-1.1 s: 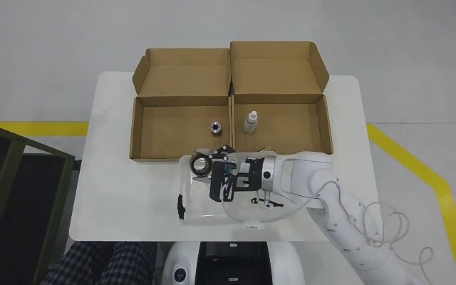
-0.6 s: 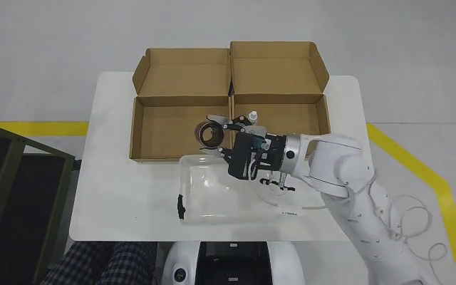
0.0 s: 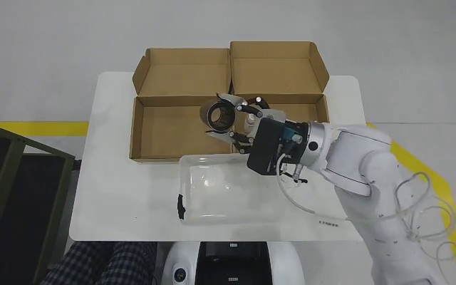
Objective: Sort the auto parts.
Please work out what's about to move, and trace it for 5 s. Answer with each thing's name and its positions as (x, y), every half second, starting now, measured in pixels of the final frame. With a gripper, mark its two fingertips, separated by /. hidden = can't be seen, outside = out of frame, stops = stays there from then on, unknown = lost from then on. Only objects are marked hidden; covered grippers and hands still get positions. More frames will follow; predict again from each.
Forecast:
dark cylindrical metal bushing: (217, 115) (219, 115) (210, 121) (201, 126) (197, 129) (196, 131) (200, 136) (203, 138) stops
robot's right gripper: (207, 133)/(217, 99) (209, 133)/(219, 98) (200, 141)/(208, 109) (192, 140)/(198, 114) (189, 137)/(195, 116) (187, 140)/(192, 121) (189, 143)/(194, 125) (193, 145)/(198, 127) (193, 147)/(200, 123) (192, 136)/(203, 102) (230, 129)/(257, 84)

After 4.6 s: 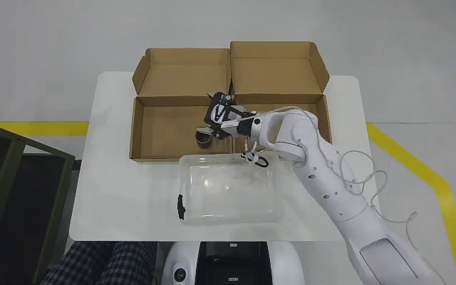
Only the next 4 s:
robot's right gripper: (197, 133)/(210, 98) (241, 131)/(272, 85) (296, 142)/(335, 106) (329, 154)/(376, 123) stops

